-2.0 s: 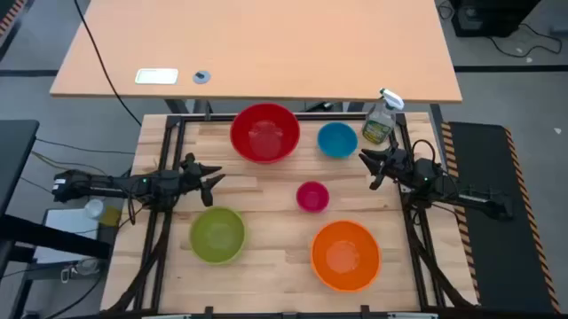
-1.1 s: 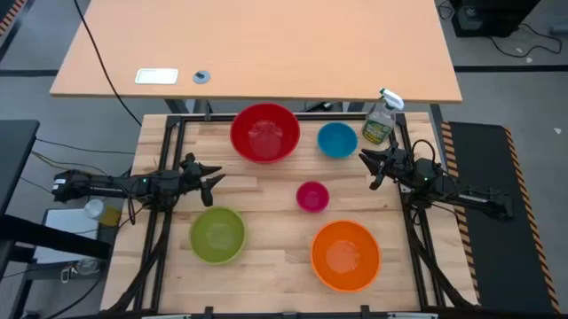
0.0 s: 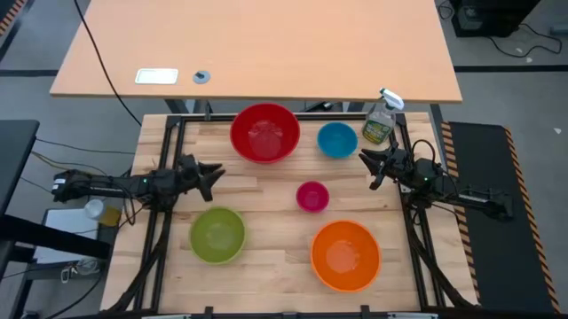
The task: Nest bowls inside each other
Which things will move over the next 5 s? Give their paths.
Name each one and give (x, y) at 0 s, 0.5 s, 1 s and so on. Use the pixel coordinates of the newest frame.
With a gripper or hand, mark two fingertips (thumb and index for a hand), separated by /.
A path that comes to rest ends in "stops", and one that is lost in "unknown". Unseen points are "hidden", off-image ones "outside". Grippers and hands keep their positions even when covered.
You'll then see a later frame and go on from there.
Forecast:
robot's left gripper: (222, 164)/(225, 168) (216, 143)/(220, 146) (211, 136)/(212, 137) (210, 127)/(209, 127) (242, 124)/(244, 126) (243, 129)/(247, 133) stops
robot's right gripper: (360, 154)/(361, 150) (360, 154)/(361, 150) (361, 151)/(363, 148) (373, 145)/(371, 144) (344, 140)/(343, 137) (311, 178)/(311, 174) (319, 191)/(320, 188) (340, 192)/(341, 184) (349, 224)/(347, 213) (351, 228)/(349, 219) (351, 228)/(351, 228)

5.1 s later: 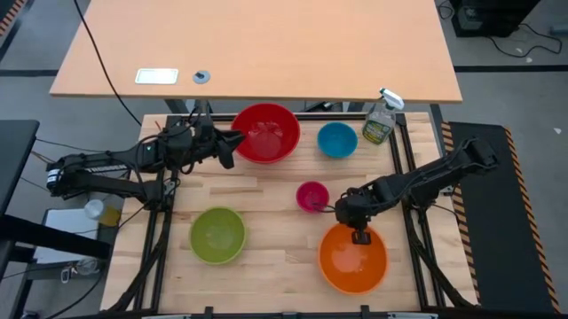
orange bowl: (352, 258) (311, 233) (276, 204) (267, 160) (261, 127) (263, 133) stops
green bowl: (217, 235) (217, 235) (217, 235) (217, 235) (217, 235) (217, 235) (217, 235) (217, 235) (217, 235) (219, 241) (236, 213)
robot's left gripper: (241, 131)/(245, 135) (220, 127)/(224, 129) (217, 130)/(222, 133) (216, 128)/(220, 131) (225, 128)/(231, 131) (225, 128)/(231, 131) (228, 134)/(233, 136) (219, 190)/(222, 197) (217, 204)/(218, 217) (218, 219)/(218, 220) (236, 194)/(236, 194)
robot's right gripper: (348, 227)/(348, 227) (324, 210)/(324, 210) (278, 170)/(278, 169) (281, 110)/(281, 110) (280, 110)/(280, 110) (281, 117)/(283, 116) (282, 99)/(288, 92) (286, 126)/(290, 118) (284, 136)/(288, 127) (291, 126)/(295, 116) (308, 102)/(314, 93)

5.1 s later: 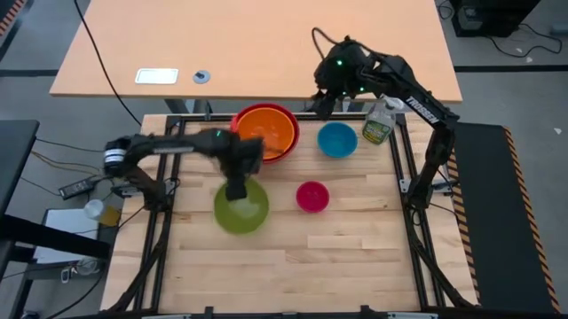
green bowl: (240, 206) (274, 131) (268, 130) stops
blue bowl: (337, 140) (337, 140) (337, 140) (337, 140) (337, 140) (337, 140) (337, 140) (336, 139) (334, 137) (332, 136) (324, 115)
robot's left gripper: (241, 183)/(241, 183) (267, 113)/(267, 113) (257, 115)/(258, 116) (254, 108)/(260, 118) (260, 103)/(264, 112) (272, 93)/(274, 99) (292, 114)/(293, 119) (260, 129)/(262, 132) (249, 132)/(251, 135) stops
robot's right gripper: (311, 99)/(316, 90) (310, 101)/(315, 93) (306, 110)/(311, 102) (307, 114)/(312, 105) (307, 117)/(312, 109) (322, 115)/(327, 108) (332, 149)/(337, 142) (329, 160)/(332, 151) (330, 163)/(332, 156) (331, 156)/(331, 156) (325, 137)/(325, 137)

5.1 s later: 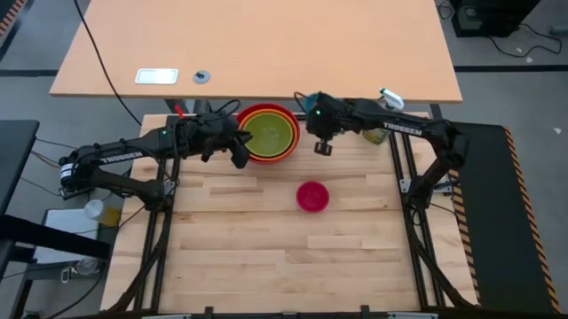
blue bowl: (322, 111) (293, 120) (269, 128) (268, 136) stops
robot's left gripper: (250, 133)/(252, 135) (255, 128)/(256, 130) (257, 130)/(259, 133) (256, 130)/(258, 133) (243, 144)/(245, 147) (242, 142)/(244, 145) (244, 135)/(246, 138) (242, 133)/(244, 136) (254, 140)/(256, 142) (260, 145)/(261, 147) (259, 145)/(261, 148)
robot's right gripper: (317, 133)/(317, 132) (270, 137)/(271, 136) (266, 147)/(266, 146) (266, 156)/(267, 148) (276, 147)/(279, 136) (274, 148)/(277, 139) (281, 123)/(286, 114) (294, 150)/(297, 141) (309, 178)/(311, 170) (318, 189)/(321, 181) (320, 188)/(320, 188)

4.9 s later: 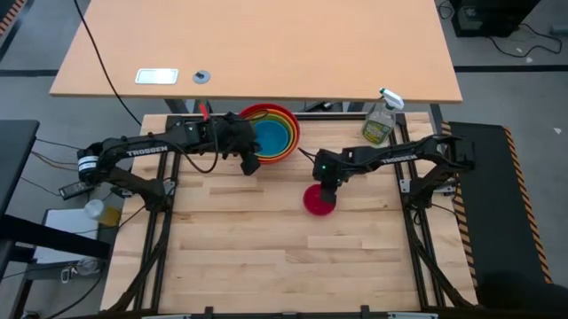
small pink bowl: (319, 199) (311, 192) (285, 162) (278, 154) (272, 146) (267, 139) stops
human hand: outside (521, 244)/(538, 251) (541, 223)/(548, 223) (534, 219)/(543, 220) (527, 214)/(537, 216) (523, 211)/(535, 213) (532, 212)/(545, 216) (542, 220)/(553, 223) (553, 229)/(561, 232) (558, 245)/(565, 248) (545, 267)/(552, 272)
robot's left gripper: (260, 145)/(261, 148) (255, 127)/(257, 130) (254, 126)/(256, 128) (254, 126)/(256, 129) (253, 127)/(255, 129) (252, 129)/(254, 131) (246, 136)/(247, 139) (244, 157)/(246, 159) (230, 154)/(232, 156) (223, 157)/(224, 157) (224, 164)/(224, 164)
robot's right gripper: (320, 187)/(321, 187) (313, 183)/(313, 183) (288, 150)/(288, 150) (279, 130)/(279, 130) (276, 122)/(277, 121) (272, 131)/(275, 128) (275, 123)/(280, 117) (297, 136)/(301, 130) (325, 137)/(329, 132) (343, 148)/(345, 146) (347, 158)/(349, 157)

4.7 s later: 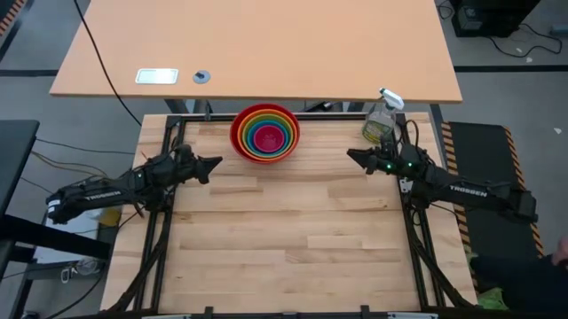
human hand: (553, 262)/(562, 265) (540, 270)/(546, 276) outside outside outside outside outside outside outside outside outside

